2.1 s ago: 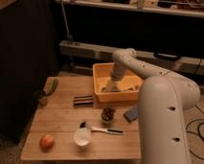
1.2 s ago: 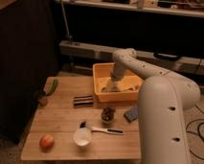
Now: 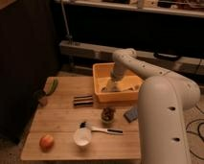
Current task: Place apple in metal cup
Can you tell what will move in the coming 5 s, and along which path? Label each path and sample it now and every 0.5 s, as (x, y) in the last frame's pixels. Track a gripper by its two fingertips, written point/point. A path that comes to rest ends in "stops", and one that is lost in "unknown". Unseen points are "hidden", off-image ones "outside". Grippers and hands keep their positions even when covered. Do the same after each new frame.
robot's right gripper: (106, 91)/(116, 81) (107, 90)/(117, 78) (107, 88)/(117, 73) (105, 89)/(114, 74) (97, 102)/(101, 83) (84, 120)/(83, 97) (68, 136)/(61, 112) (63, 142)/(54, 119) (62, 144)/(53, 121) (58, 144)/(49, 122) (47, 142)/(38, 121)

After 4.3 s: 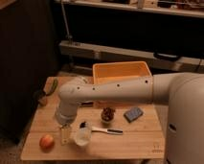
red apple: (47, 142) (47, 142) (47, 142) (47, 142) (47, 142) (46, 141) (44, 138) (39, 123) (34, 112) (34, 112) (33, 108)
robot's right gripper: (61, 144)/(53, 121) (49, 143)/(39, 121) (52, 145)/(42, 125) (52, 151)/(42, 132) (50, 154)/(41, 136) (43, 152)/(39, 143) (41, 143)/(40, 142) (36, 125)/(35, 124) (31, 113)/(31, 112) (31, 113)/(30, 112) (31, 111)/(30, 110)

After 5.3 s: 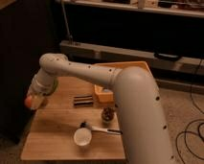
red apple: (32, 102) (38, 96) (45, 90) (50, 87) (50, 87) (49, 87) (46, 87) (41, 85) (40, 86) (40, 88) (39, 90)
robot's right gripper: (28, 104)/(27, 103) (35, 93)/(35, 92) (43, 89)/(42, 88) (49, 88)/(49, 87) (48, 89)/(48, 87) (47, 89)/(47, 88) (45, 88)/(44, 87) (38, 86)/(38, 85) (38, 87)/(37, 86) (37, 89)/(37, 88) (36, 91)/(36, 90)

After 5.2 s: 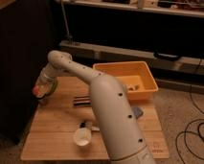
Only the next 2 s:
robot's right gripper: (35, 92)/(35, 90) (34, 93)/(34, 92) (33, 96)/(32, 89) (34, 99)/(32, 86) (35, 98)/(33, 85)

